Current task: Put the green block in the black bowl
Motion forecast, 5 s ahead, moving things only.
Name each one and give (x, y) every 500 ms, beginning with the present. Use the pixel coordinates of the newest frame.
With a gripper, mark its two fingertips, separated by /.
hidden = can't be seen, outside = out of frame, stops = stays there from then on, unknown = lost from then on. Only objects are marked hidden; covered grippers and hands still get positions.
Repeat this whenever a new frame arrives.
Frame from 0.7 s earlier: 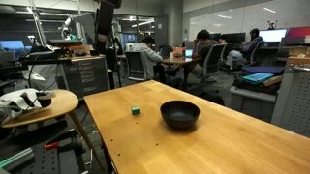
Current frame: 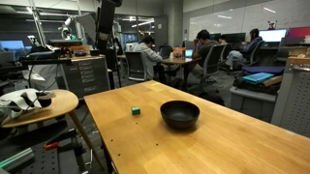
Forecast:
green block: (136, 111) (136, 111) (136, 111) (136, 111) (136, 111) (136, 111) (136, 111) (136, 112) (141, 110) (150, 107) (160, 104)
gripper: (101, 50)/(99, 47) (109, 61)/(108, 58) (122, 75)/(124, 72) (137, 86)/(138, 82) (142, 94)/(140, 89) (142, 103)/(139, 97) (140, 111)/(135, 105) (137, 114)/(135, 110) (142, 112)/(140, 109) (152, 99)/(149, 97) (164, 93)/(162, 90)

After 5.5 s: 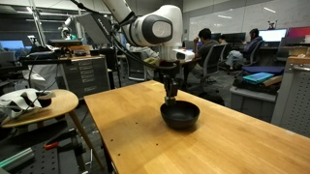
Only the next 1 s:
green block: (170, 101) (175, 108) (180, 115)
gripper: (172, 104)/(169, 100) (178, 113)/(175, 108) (183, 115)/(177, 106)

